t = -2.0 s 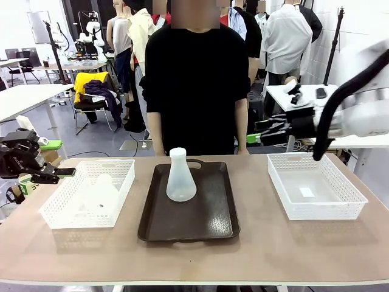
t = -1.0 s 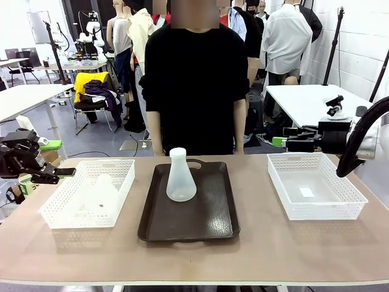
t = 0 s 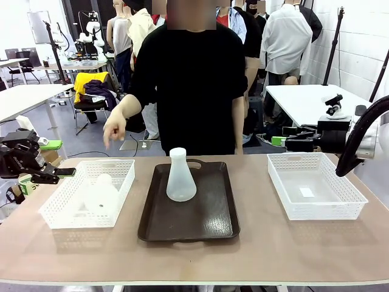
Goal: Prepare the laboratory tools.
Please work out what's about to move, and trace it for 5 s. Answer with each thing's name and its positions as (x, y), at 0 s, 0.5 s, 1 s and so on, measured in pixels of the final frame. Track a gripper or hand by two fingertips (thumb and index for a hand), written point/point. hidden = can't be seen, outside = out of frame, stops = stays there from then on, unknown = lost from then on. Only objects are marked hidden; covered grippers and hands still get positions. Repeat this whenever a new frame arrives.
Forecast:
hand on the left: (114, 137)/(107, 149) (112, 144)/(101, 159) (113, 143)/(103, 156) (119, 143)/(110, 156) (122, 142)/(113, 155) (122, 141)/(114, 154) (126, 142)/(118, 156) (129, 142)/(121, 155) (142, 146)/(134, 156) (156, 149)/(148, 157) (164, 155)/(157, 161)
robot's left gripper: (61, 146)/(75, 171) (61, 146)/(75, 171) (68, 142)/(76, 166) (89, 135)/(76, 157) (97, 154)/(71, 168) (101, 174)/(75, 182) (112, 179)/(87, 187) (112, 178)/(87, 186) (109, 176)/(86, 187) (109, 180)/(86, 191) (105, 184)/(89, 192)

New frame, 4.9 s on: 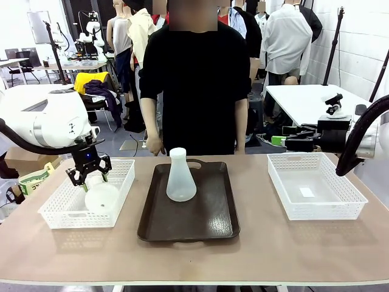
large translucent plastic conical flask: (101, 196) (105, 193) (105, 193) (105, 193) (105, 193) (105, 193) (105, 193) (105, 193) (98, 188) (92, 182) (86, 177)
hand on the left: (164, 153)/(157, 159) (163, 160)/(158, 169) (164, 161)/(159, 170) (163, 161)/(158, 170) (163, 161)/(157, 170) (163, 161)/(158, 170) (165, 162)/(160, 170) (166, 162)/(161, 170) (164, 162)/(159, 170) stops
hand on the right: (235, 160)/(238, 169) (234, 160)/(238, 169) (234, 160)/(238, 169) (233, 160)/(237, 169) (233, 160)/(236, 169) (233, 160)/(236, 169) (234, 160)/(238, 169) (235, 159)/(238, 168) (225, 151)/(226, 161) (215, 144)/(214, 155) (205, 141)/(202, 154)
robot's left gripper: (107, 183)/(88, 192) (103, 185)/(90, 192) (103, 185)/(90, 192) (103, 185)/(90, 192) (103, 185)/(90, 192) (103, 185)/(90, 192) (103, 185)/(90, 192) (103, 185)/(90, 192) (99, 179)/(85, 185) (92, 169)/(76, 174) (92, 164)/(76, 170)

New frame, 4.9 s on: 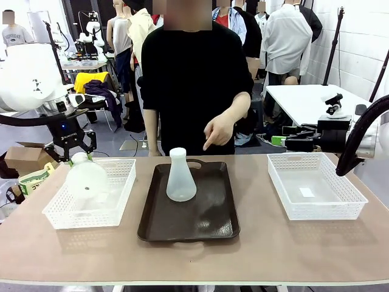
large translucent plastic conical flask: (86, 177) (87, 179) (88, 180) (97, 168) (97, 170) (102, 172) (124, 172) (145, 173) (163, 180) (173, 194) (179, 200)
hand on the right: (207, 137)/(204, 150) (199, 153)/(196, 171) (209, 162)/(207, 181) (211, 161)/(209, 179) (212, 159)/(209, 178) (213, 156)/(211, 174) (216, 147)/(215, 160) (218, 138)/(219, 146) (225, 142)/(228, 148) (234, 157)/(238, 166) (237, 159)/(241, 168)
robot's left gripper: (92, 164)/(76, 170) (92, 165)/(76, 171) (97, 165)/(81, 170) (122, 145)/(110, 148) (125, 146)/(120, 149) (126, 149)/(121, 151) (161, 156)/(163, 151) (171, 150)/(175, 143) (172, 153)/(176, 145) (184, 180)/(189, 169) (188, 183)/(192, 172)

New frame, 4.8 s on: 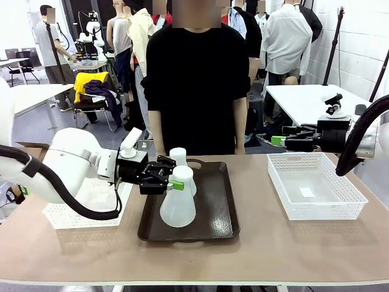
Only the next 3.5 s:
hand on the left: (167, 162)/(162, 170) (172, 161)/(167, 169) (178, 160)/(173, 168) (182, 159)/(177, 167) stops
hand on the right: (235, 159)/(239, 168) (241, 158)/(245, 167) (246, 158)/(251, 167) (251, 158)/(255, 167) stops
robot's left gripper: (187, 184)/(191, 172) (188, 181)/(192, 170) (182, 183)/(188, 168) (182, 187)/(189, 170) stops

